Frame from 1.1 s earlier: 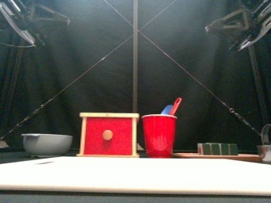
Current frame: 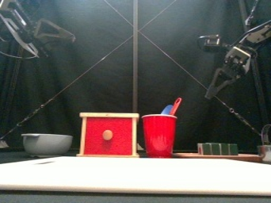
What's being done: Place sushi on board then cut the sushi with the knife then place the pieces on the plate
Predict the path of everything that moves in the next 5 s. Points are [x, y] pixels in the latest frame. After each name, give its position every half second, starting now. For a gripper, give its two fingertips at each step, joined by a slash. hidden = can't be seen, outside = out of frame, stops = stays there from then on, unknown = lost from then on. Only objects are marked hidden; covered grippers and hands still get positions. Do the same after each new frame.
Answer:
green toy sushi roll: [218, 149] [218, 149] [218, 149] [218, 149] [218, 149] [219, 149] [220, 134] [209, 122] [198, 110] [189, 105] [181, 108]
robot's left gripper: [67, 35]/[67, 35] [67, 37]/[67, 37] [67, 38]/[67, 38] [66, 39]/[66, 39] [66, 41]/[66, 41] [65, 42]/[65, 42] [65, 42]/[65, 42] [66, 42]/[66, 42] [65, 42]/[65, 42] stops
robot's right gripper: [205, 85]/[205, 85] [210, 105]/[207, 108] [213, 122]/[209, 122] [216, 137]/[212, 135] [214, 145]/[209, 143] [215, 147]/[211, 146] [213, 130]/[210, 130] [200, 101]/[197, 108] [196, 85]/[192, 99] [179, 88]/[171, 99] [174, 96]/[168, 108]

